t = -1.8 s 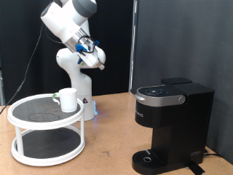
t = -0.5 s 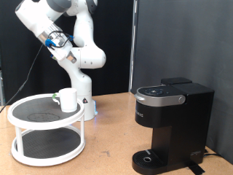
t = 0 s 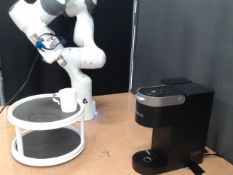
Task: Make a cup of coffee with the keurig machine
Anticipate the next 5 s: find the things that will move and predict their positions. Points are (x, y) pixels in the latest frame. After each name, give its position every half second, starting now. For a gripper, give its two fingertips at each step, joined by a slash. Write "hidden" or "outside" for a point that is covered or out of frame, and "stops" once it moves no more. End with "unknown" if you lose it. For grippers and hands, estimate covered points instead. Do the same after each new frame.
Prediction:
gripper: (66, 65)/(66, 65) (58, 67)/(58, 67) (55, 67)/(55, 67) (55, 70)/(55, 70) (56, 77)/(55, 80) (59, 83)/(55, 89) (59, 88)/(53, 95) (57, 91)/(51, 97) (57, 92)/(51, 97) (59, 93)/(53, 98) (58, 94)/(55, 98)

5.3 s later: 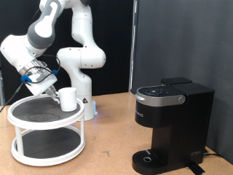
white mug with green tape on handle: (67, 99) (68, 96) (66, 85) (73, 84) (85, 89) (96, 94) (102, 97) (106, 107) (112, 123) (118, 133) (128, 137)
gripper: (57, 95)/(55, 97) (57, 94)/(57, 94) (55, 81)/(55, 82) (61, 82)/(60, 82) (74, 86)/(73, 87) (86, 92)/(86, 93) (91, 94)/(90, 95) (94, 103)/(94, 104) (100, 117)/(99, 118) (106, 127)/(105, 128) (118, 130)/(118, 132)

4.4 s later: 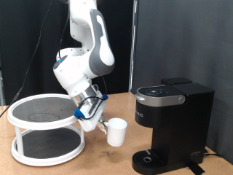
white mug with green tape on handle: (116, 132) (126, 136) (136, 140) (143, 144) (146, 148) stops
gripper: (104, 125)/(103, 126) (115, 130)/(115, 131) (126, 132)/(126, 133) (131, 139)/(131, 140) (134, 141)/(134, 142) (130, 133)/(130, 142) (120, 125)/(118, 136) (125, 116)/(125, 126) (127, 100)/(128, 110) (130, 84)/(130, 90) (131, 66)/(132, 71)

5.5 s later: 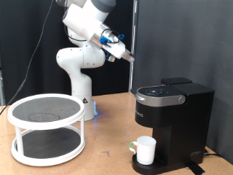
gripper: (132, 58)/(133, 61) (136, 51)/(141, 54) (139, 49)/(146, 54) (135, 47)/(145, 51) (139, 48)/(151, 54) (140, 53)/(153, 56) (148, 56)/(162, 56) (152, 62)/(167, 64) (155, 74)/(159, 75) (154, 83)/(154, 83) (152, 89)/(152, 89)

